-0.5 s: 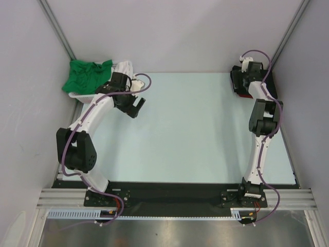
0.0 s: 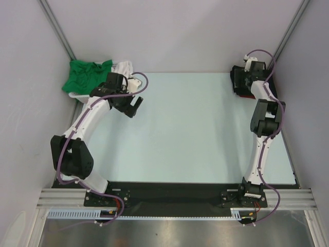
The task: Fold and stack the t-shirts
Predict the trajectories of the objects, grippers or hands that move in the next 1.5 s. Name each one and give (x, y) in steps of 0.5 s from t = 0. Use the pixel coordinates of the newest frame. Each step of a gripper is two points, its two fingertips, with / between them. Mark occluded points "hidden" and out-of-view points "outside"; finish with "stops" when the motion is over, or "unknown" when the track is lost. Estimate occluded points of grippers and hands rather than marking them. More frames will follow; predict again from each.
robot's left gripper: (121, 104)/(135, 114) (115, 114)/(129, 122) (109, 120)/(125, 125) (109, 120)/(125, 125)
robot's right gripper: (238, 84)/(253, 83) (240, 72)/(258, 75) (221, 116)/(236, 118) (219, 129)/(234, 132)

